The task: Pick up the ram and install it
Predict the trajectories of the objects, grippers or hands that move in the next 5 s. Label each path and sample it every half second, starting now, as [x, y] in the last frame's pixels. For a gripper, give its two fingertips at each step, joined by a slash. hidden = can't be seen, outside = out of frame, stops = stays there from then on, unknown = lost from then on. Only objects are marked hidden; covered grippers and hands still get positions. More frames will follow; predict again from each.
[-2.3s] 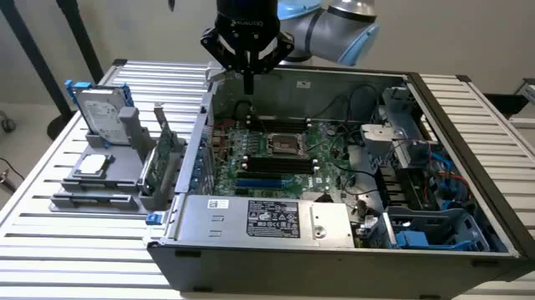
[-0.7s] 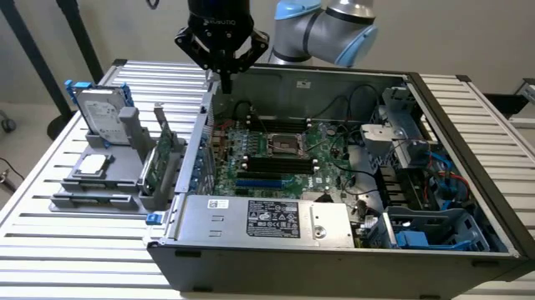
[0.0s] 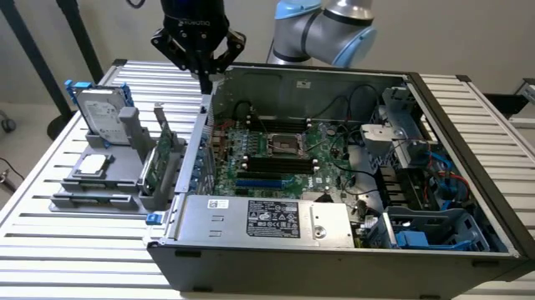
gripper: [211, 90]/[210, 90] [197, 91]/[196, 91] [182, 93]/[182, 93] [169, 95]/[168, 95] [155, 97]/[154, 97] [141, 99]/[141, 99] [128, 101]/[127, 101] [114, 103]/[114, 102] [101, 104]/[100, 104] [87, 106]/[87, 106] [82, 107]/[81, 107]

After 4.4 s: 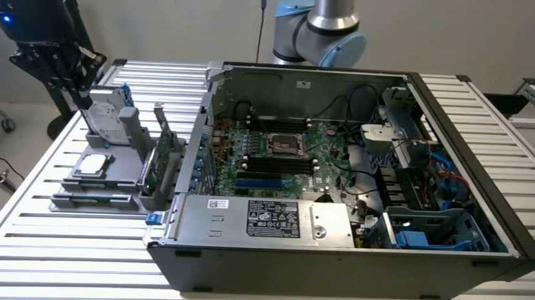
gripper: [90, 106]/[90, 106] [82, 107]/[81, 107] [81, 108]/[80, 108] [77, 113]/[76, 113] [72, 119]/[72, 119] [70, 122]/[69, 122] stops

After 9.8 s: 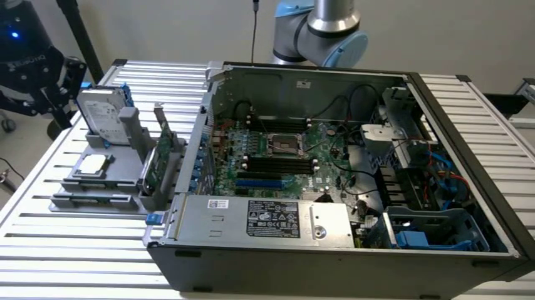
gripper: [66, 125]/[66, 125] [66, 125]/[66, 125] [66, 125]/[66, 125] [66, 125]/[66, 126] [66, 125]/[66, 126] [66, 126]/[66, 126] [66, 126]/[66, 126] [62, 129]/[62, 129] [59, 135]/[59, 135] [59, 140]/[59, 140] [61, 141]/[56, 147]

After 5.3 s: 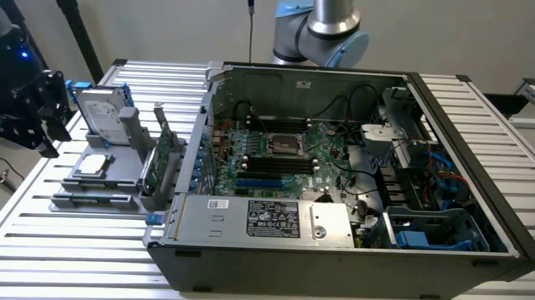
gripper: [64, 141]/[54, 153] [65, 146]/[54, 160] [66, 151]/[56, 166] [67, 157]/[56, 172] [66, 160]/[56, 175] [65, 162]/[55, 178] [65, 167]/[55, 183] [68, 171]/[57, 187] [70, 175]/[60, 191] [73, 178]/[63, 194] [75, 182]/[65, 198]

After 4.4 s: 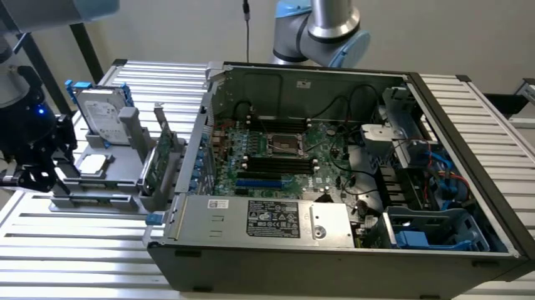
gripper: [72, 178]/[62, 193] [75, 181]/[65, 197] [77, 184]/[67, 200] [79, 187]/[70, 203] [80, 189]/[71, 205] [82, 190]/[73, 206] [84, 192]/[75, 208] [86, 192]/[77, 208] [87, 192]/[79, 208] [89, 191]/[81, 207] [91, 192]/[83, 207]

